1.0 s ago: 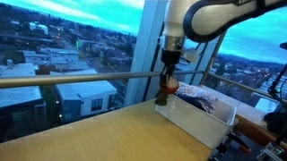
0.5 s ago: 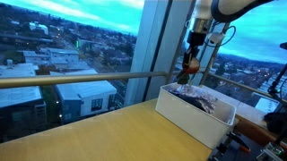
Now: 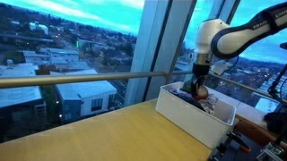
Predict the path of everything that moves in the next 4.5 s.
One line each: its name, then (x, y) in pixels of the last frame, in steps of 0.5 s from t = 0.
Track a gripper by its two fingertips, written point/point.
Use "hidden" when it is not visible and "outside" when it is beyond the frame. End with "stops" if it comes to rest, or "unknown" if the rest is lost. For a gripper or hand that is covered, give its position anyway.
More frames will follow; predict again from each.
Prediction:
red plush radish with green leaves: (196, 91) (201, 103) stops
gripper: (196, 95)/(195, 96) (200, 109)/(200, 110) (199, 105)/(196, 109) (201, 81)/(195, 87) (198, 69)/(191, 74) (195, 69)/(188, 74) stops

